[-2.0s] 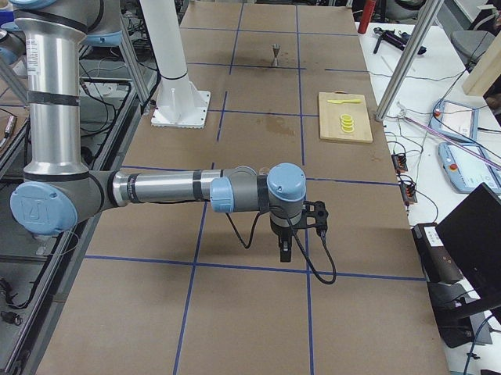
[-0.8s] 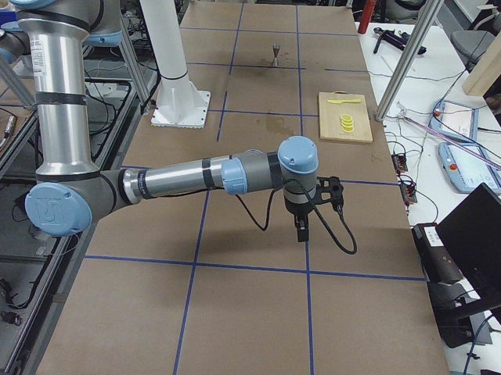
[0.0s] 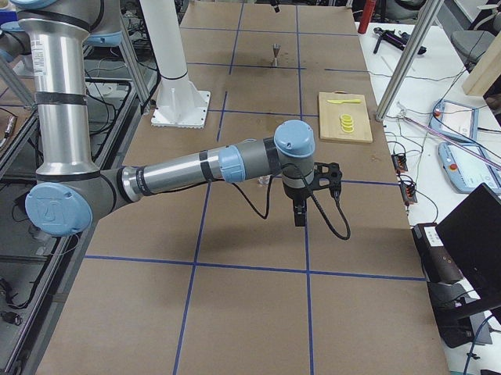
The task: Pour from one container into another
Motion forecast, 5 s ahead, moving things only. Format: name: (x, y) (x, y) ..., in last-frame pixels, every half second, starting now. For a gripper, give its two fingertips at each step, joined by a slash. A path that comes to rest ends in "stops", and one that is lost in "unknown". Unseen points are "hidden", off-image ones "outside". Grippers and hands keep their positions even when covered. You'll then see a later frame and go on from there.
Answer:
metal jigger: (276, 55) (276, 55) (276, 55) (276, 55) (276, 55) (276, 55) (276, 55) (276, 55) (277, 53) (278, 49) (280, 46)
robot's left gripper: (275, 8)/(274, 14) (263, 27)/(265, 32) (263, 41)/(265, 48) (267, 51)/(269, 59) (270, 55)/(272, 64) (271, 56)/(273, 65) (272, 56)/(274, 64) (273, 55)/(275, 62) (275, 55)/(277, 62) (278, 57)/(278, 59) (281, 46)/(282, 48)
robot's right gripper: (300, 195)/(301, 222) (288, 159)/(286, 183) (271, 142)/(269, 164) (267, 139)/(265, 160) (265, 140)/(263, 160) (263, 141)/(261, 160) stops

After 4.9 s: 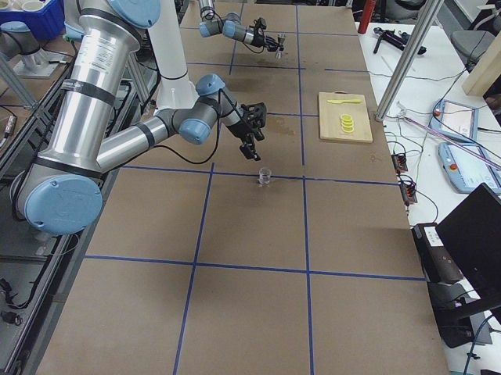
small clear glass cup: (265, 177) (265, 177) (265, 177) (265, 177) (265, 177) (265, 177) (265, 177) (265, 176) (265, 176) (271, 165) (278, 152)
metal jigger: (279, 46) (281, 47) (282, 47) (283, 50) (283, 53) (283, 54) (283, 56) (283, 57) (283, 57) (282, 59) (281, 63)
robot's left gripper: (280, 49)/(281, 51) (283, 44)/(284, 45) (284, 46)/(284, 48) (283, 55)/(283, 57) (283, 57)/(283, 59) (284, 58)/(283, 60) (284, 59)/(283, 61) (284, 60)/(283, 62) (284, 61)/(283, 63) (284, 61)/(283, 63) (282, 68)/(281, 71)
robot's right gripper: (261, 142)/(259, 160) (257, 149)/(256, 167) (260, 156)/(260, 174) (261, 160)/(262, 177) (262, 167)/(263, 183) (264, 170)/(265, 184) (267, 170)/(268, 184) (268, 171)/(269, 184) (270, 172)/(271, 180) (276, 165)/(277, 173) (282, 146)/(285, 153)

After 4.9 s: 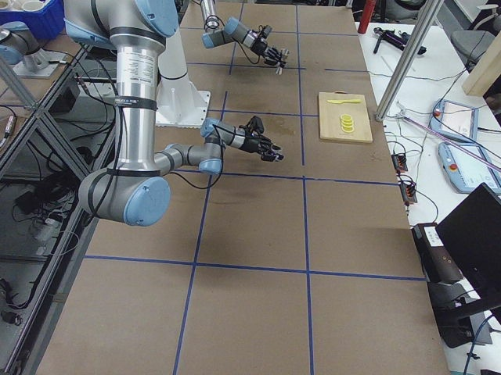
small clear glass cup: (276, 155) (282, 138) (288, 120) (286, 108) (284, 96) (282, 90) (281, 87) (280, 85) (281, 83) (283, 81) (282, 79)
metal jigger: (282, 62) (276, 69) (271, 77) (268, 82) (266, 88) (265, 92) (266, 94) stops
robot's left gripper: (283, 66)/(282, 68) (277, 77)/(276, 79) (272, 82)/(270, 84) (267, 91)/(265, 93) (268, 94)/(265, 96) (268, 98)/(265, 100) stops
robot's right gripper: (281, 150)/(283, 158) (287, 130)/(291, 136) (290, 117)/(295, 122) (291, 102)/(297, 105) (287, 93)/(294, 93) (282, 90)/(288, 89) (280, 90)/(287, 88) (281, 88)/(288, 85) (282, 86)/(289, 82) (284, 85)/(290, 78) (282, 82)/(288, 75)

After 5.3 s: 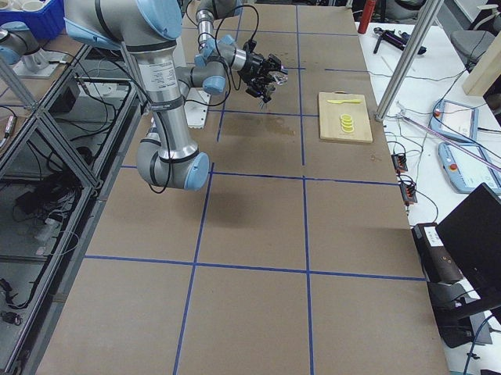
small clear glass cup: (281, 77) (282, 75) (281, 73) (280, 72) (279, 70) (279, 65) (280, 61) (281, 59) (282, 57) (283, 70) (284, 87)
metal jigger: (267, 97) (267, 97) (267, 97) (267, 97) (267, 97) (267, 97) (267, 96) (267, 95) (268, 93) (275, 81) (283, 69)
robot's left gripper: (268, 102)/(266, 103) (269, 102)/(266, 103) (269, 102)/(266, 104) (269, 102)/(266, 104) (269, 102)/(266, 104) (268, 102)/(266, 103) (269, 101)/(266, 103) (268, 100)/(266, 102) (269, 98)/(267, 100) (277, 86)/(274, 88) (285, 75)/(283, 77)
robot's right gripper: (282, 82)/(288, 74) (284, 80)/(289, 71) (284, 79)/(289, 70) (282, 77)/(287, 68) (281, 75)/(285, 65) (281, 72)/(285, 63) (281, 66)/(286, 57) (282, 62)/(287, 55) (285, 59)/(289, 55) (289, 68)/(292, 67) (288, 91)/(291, 94)

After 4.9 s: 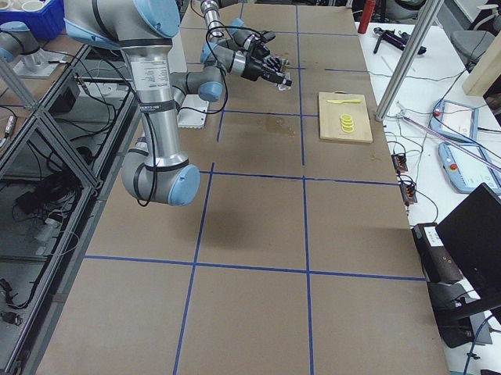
small clear glass cup: (284, 82) (286, 107) (287, 131) (289, 147) (292, 162) (291, 167) (291, 168) (289, 169) (287, 170) stops
metal jigger: (282, 70) (288, 62) (293, 53) (291, 45) (289, 37) (283, 39) (277, 44) (275, 48) (274, 51) (273, 55) (273, 55)
robot's left gripper: (284, 77)/(281, 79) (291, 68)/(289, 70) (295, 56)/(294, 59) (292, 46)/(291, 48) (289, 40)/(289, 41) (284, 41)/(284, 43) (278, 48)/(278, 49) (276, 52)/(276, 54) (275, 55)/(275, 57) stops
robot's right gripper: (288, 85)/(292, 87) (289, 120)/(290, 126) (294, 131)/(292, 140) (296, 146)/(294, 156) (297, 163)/(296, 173) (298, 164)/(298, 173) (298, 165)/(297, 175) (294, 166)/(293, 175) stops

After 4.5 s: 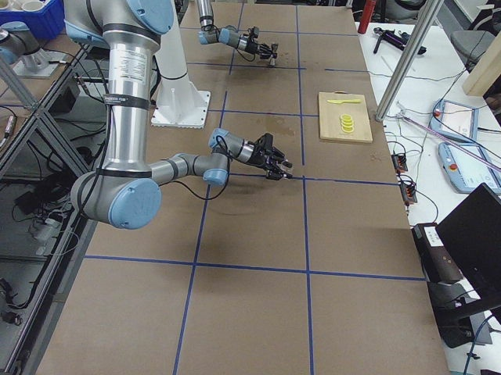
small clear glass cup: (286, 170) (285, 171) (284, 171) (283, 172) (281, 174) (279, 176) (275, 177) (269, 177) (265, 177) stops
robot's left gripper: (275, 57)/(275, 59) (275, 56)/(274, 59) (274, 55)/(273, 60) (271, 54)/(270, 62) (266, 54)/(264, 62) (261, 54)/(258, 62) (257, 50)/(253, 57) (254, 47)/(250, 54) (252, 44)/(247, 50) stops
robot's right gripper: (293, 168)/(292, 177) (292, 169)/(291, 178) (291, 169)/(290, 178) (290, 168)/(289, 178) (289, 170)/(288, 179) (287, 174)/(286, 183) (279, 174)/(278, 182) (273, 173)/(273, 182) (271, 171)/(271, 184) stops

